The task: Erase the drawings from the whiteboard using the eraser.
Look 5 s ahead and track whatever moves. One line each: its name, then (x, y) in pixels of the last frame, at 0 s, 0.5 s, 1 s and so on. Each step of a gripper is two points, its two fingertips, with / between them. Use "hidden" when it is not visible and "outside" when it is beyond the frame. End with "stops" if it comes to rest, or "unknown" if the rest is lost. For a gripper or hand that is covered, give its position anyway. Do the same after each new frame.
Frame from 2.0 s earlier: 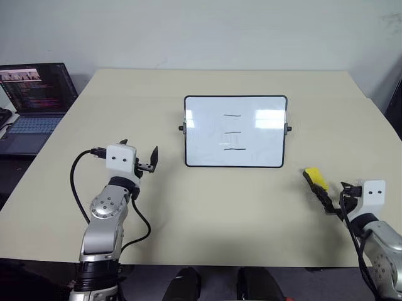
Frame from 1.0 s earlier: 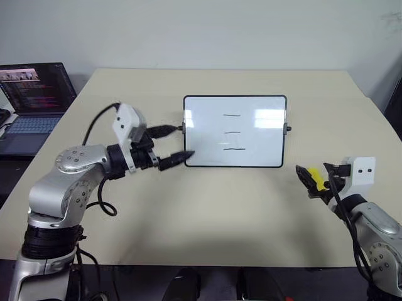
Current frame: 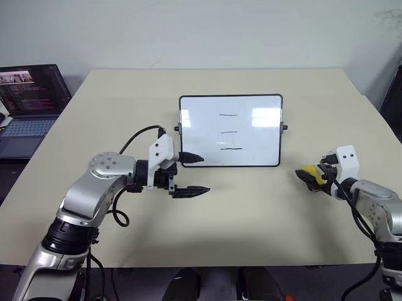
yellow and black eraser: (312, 177) (312, 177) (295, 164) (261, 144) (227, 124) (206, 111) (209, 113) (211, 115) (223, 117) (234, 117) (238, 129)
left gripper: (204, 160)/(210, 189) (205, 163)/(210, 193) (183, 141)/(199, 164) (178, 134)/(195, 154) (172, 126)/(192, 145) (169, 122)/(190, 140) (169, 122)/(190, 140) (170, 122)/(190, 140) (171, 123)/(192, 141) (172, 123)/(192, 141) (171, 135)/(190, 153)
right gripper: (295, 171)/(318, 164) (301, 171)/(315, 167) (283, 160)/(298, 154) (250, 142)/(265, 135) (218, 123)/(231, 116) (198, 111)/(211, 103) (201, 113)/(213, 105) (203, 115)/(215, 107) (215, 117)/(228, 109) (226, 117)/(239, 110) (228, 129)/(240, 119)

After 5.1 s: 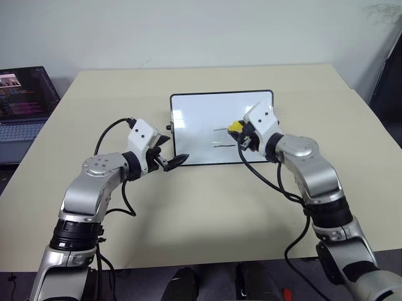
yellow and black eraser: (239, 131) (242, 139) (220, 127) (209, 127) (215, 133) (227, 135) (233, 129) (222, 132) (209, 136) (215, 136) (233, 140)
left gripper: (170, 138)/(189, 155) (162, 143)/(182, 158) (162, 143)/(182, 158) (162, 142)/(182, 158) (164, 142)/(183, 158) stops
right gripper: (228, 131)/(241, 121) (232, 139)/(242, 129) (210, 128)/(221, 118) (200, 127)/(211, 117) (207, 133)/(217, 123) (219, 136)/(229, 125) (225, 130)/(236, 120) (214, 134)/(224, 123) (200, 138)/(211, 127) (206, 138)/(217, 127) (224, 141)/(235, 131)

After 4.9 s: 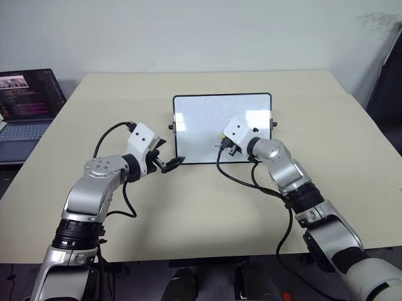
yellow and black eraser: (230, 138) (246, 150) (248, 156) (238, 135) (238, 125) (238, 138) (235, 146) (214, 145) (237, 135) (245, 141) (285, 162)
left gripper: (166, 141)/(185, 157) (163, 149)/(182, 164) (162, 153)/(182, 167) (166, 150)/(185, 165) (169, 148)/(188, 164) (168, 147)/(187, 164) (169, 147)/(188, 163) (170, 146)/(189, 162) (171, 147)/(189, 163) (178, 146)/(195, 164) (216, 146)/(226, 171)
right gripper: (222, 139)/(232, 129) (234, 149)/(245, 140) (237, 156)/(247, 146) (229, 134)/(237, 124) (229, 124)/(239, 116) (229, 139)/(237, 129) (227, 148)/(234, 137) (206, 148)/(213, 137) (229, 137)/(237, 127) (236, 140)/(246, 132) (275, 158)/(288, 153)

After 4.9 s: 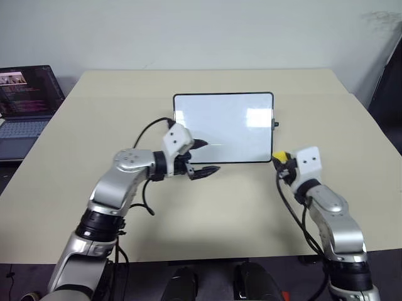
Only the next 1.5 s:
yellow and black eraser: (282, 160) (295, 168) (297, 171) (297, 173)
left gripper: (209, 144)/(220, 167) (244, 157)/(251, 184) (241, 161)/(249, 188) (234, 159)/(244, 184)
right gripper: (272, 157)/(286, 152) (286, 161)/(298, 156) (286, 158)/(306, 154) (286, 151)/(312, 149)

